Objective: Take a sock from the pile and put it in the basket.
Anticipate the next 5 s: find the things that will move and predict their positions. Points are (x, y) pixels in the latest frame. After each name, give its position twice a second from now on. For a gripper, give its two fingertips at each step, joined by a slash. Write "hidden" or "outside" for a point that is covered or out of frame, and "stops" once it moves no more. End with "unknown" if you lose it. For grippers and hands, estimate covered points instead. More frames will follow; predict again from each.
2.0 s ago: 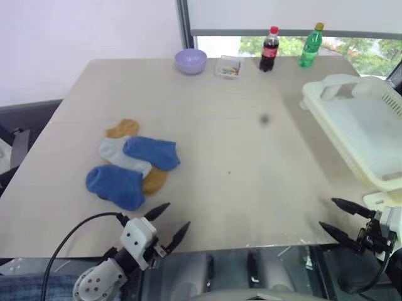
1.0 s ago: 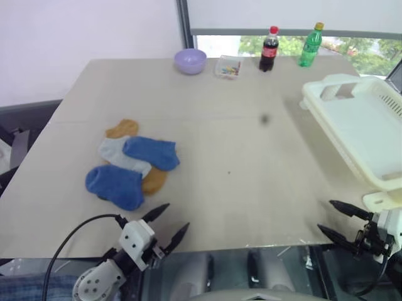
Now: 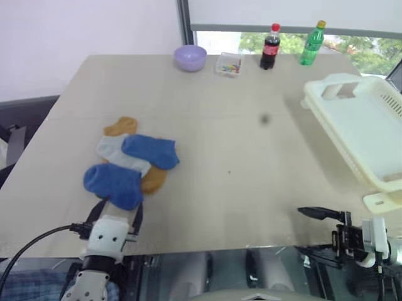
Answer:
blue sock: (114, 185) (116, 185) (117, 185) (144, 184) (199, 180) (245, 181) (257, 184) stops
blue sock: (152, 150) (152, 150) (153, 150) (156, 148) (160, 146) (160, 146) (160, 146) (161, 146) (161, 145) (160, 146) (169, 145)
light grey sock: (122, 155) (122, 155) (124, 155) (131, 160) (138, 166) stops
mustard sock: (119, 141) (119, 141) (121, 141) (119, 149) (118, 159) stops
mustard sock: (153, 167) (153, 167) (155, 167) (163, 163) (173, 158) stops
dark grey sock: (118, 174) (118, 174) (120, 174) (135, 176) (151, 177) stops
left gripper: (106, 199)/(141, 201) (122, 195)/(152, 201) (131, 201)/(136, 201) (172, 191)/(176, 192) (229, 181)/(233, 182) (272, 182)/(277, 186) (261, 166)/(277, 175) (192, 135)/(212, 139) (177, 143)/(197, 145) (181, 143)/(191, 144) (193, 140)/(197, 141)
right gripper: (295, 247)/(297, 209) (291, 241)/(295, 204) (288, 238)/(293, 201) (288, 237)/(292, 200) (288, 237)/(293, 200) (290, 238)/(295, 201) (293, 233)/(298, 198) (292, 225)/(298, 190) (288, 206)/(298, 174) stops

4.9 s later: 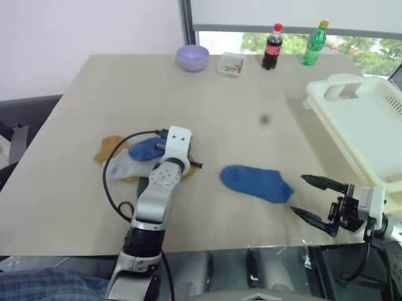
blue sock: (161, 145) (203, 145) (244, 148) (244, 148) (247, 148) (246, 148) (246, 148) (247, 149) (248, 150) (252, 156) (260, 172)
left gripper: (185, 140)/(189, 141) (226, 138)/(230, 139) (265, 144)/(285, 150) (215, 121)/(227, 126) (218, 133)/(228, 138) (223, 140)/(224, 142) (224, 142)/(225, 144) (225, 144)/(226, 146) (227, 146)/(227, 148) (232, 153)/(233, 155) (235, 165)/(236, 167)
right gripper: (290, 206)/(301, 176) (291, 208)/(301, 177) (307, 194)/(322, 172) (286, 156)/(303, 144) (266, 161)/(276, 159) (264, 164)/(270, 162) (262, 156)/(264, 154) (264, 155)/(266, 154) (266, 155)/(268, 153) (273, 158)/(275, 156) (285, 178)/(287, 176)

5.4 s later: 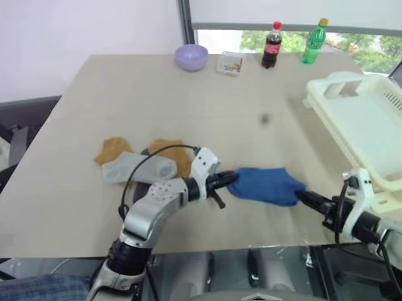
blue sock: (262, 187) (262, 187) (262, 187) (263, 187) (266, 188) (267, 188) (270, 189) (272, 190) (269, 189) stops
left gripper: (238, 174)/(239, 176) (241, 174)/(242, 176) (241, 172)/(242, 174) (243, 171)/(244, 173) (245, 172)/(246, 174) (247, 175)/(248, 177) (249, 182)/(250, 184) (252, 189)/(252, 191) (254, 170)/(254, 172) (251, 181)/(250, 186) (251, 195)/(248, 197)
right gripper: (295, 194)/(297, 192) (294, 199)/(296, 197) (292, 196)/(294, 194) (293, 193)/(302, 190) (281, 188)/(293, 177) (270, 187)/(278, 171) (269, 191)/(275, 174) (268, 194)/(271, 176) stops

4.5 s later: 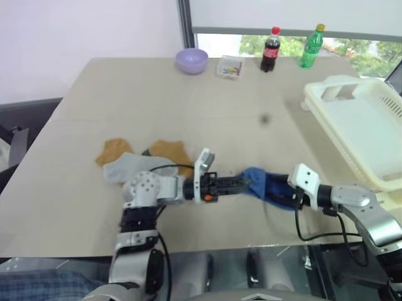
blue sock: (270, 189) (268, 189) (267, 189) (267, 188) (273, 189) (279, 190) (285, 190) (289, 189) (291, 189) (290, 189) (285, 188)
blue sock: (272, 187) (269, 187) (268, 186) (268, 185) (272, 185) (278, 186) (284, 185) (289, 185) (291, 186) (290, 187) (286, 186)
left gripper: (251, 181)/(250, 186) (251, 195)/(248, 197) (251, 182)/(248, 186) (252, 169)/(249, 175) (261, 168)/(260, 172) (271, 168)/(271, 171) (278, 169)/(278, 172) (289, 174)/(289, 176) (296, 179)/(296, 181) (294, 181)/(293, 183) (283, 177)/(280, 180)
right gripper: (266, 195)/(269, 177) (266, 195)/(269, 177) (264, 195)/(268, 177) (263, 194)/(267, 176) (264, 195)/(268, 176) (267, 196)/(271, 177) (279, 197)/(286, 175) (292, 192)/(308, 169) (293, 181)/(313, 166) (289, 182)/(307, 177) (287, 191)/(294, 189)

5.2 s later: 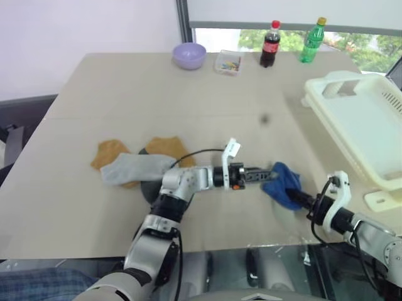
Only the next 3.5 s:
blue sock: (283, 187) (285, 163) (317, 119) (340, 129) (364, 139) (378, 145) stops
blue sock: (283, 185) (285, 161) (316, 117) (340, 127) (363, 137) (378, 142) stops
light grey sock: (138, 169) (142, 167) (142, 168) (141, 169) (140, 170) (138, 170) (133, 171) (128, 172)
mustard sock: (174, 157) (178, 156) (178, 157) (176, 158) (175, 159) (173, 161) (168, 169) (163, 176)
dark grey sock: (155, 178) (158, 177) (158, 178) (156, 180) (154, 181) (149, 182) (138, 186) (129, 189)
left gripper: (278, 174)/(274, 177) (253, 157)/(265, 181) (271, 143)/(287, 168) (273, 138)/(290, 165) (275, 134)/(292, 161) (260, 142)/(278, 169) (223, 173)/(241, 197) (190, 201)/(209, 224)
right gripper: (285, 191)/(288, 189) (287, 169)/(289, 167) (318, 127)/(320, 125) (343, 126)/(344, 120) (368, 124)/(368, 116) (353, 128)/(375, 122) (324, 176)/(343, 161) (305, 218)/(322, 196)

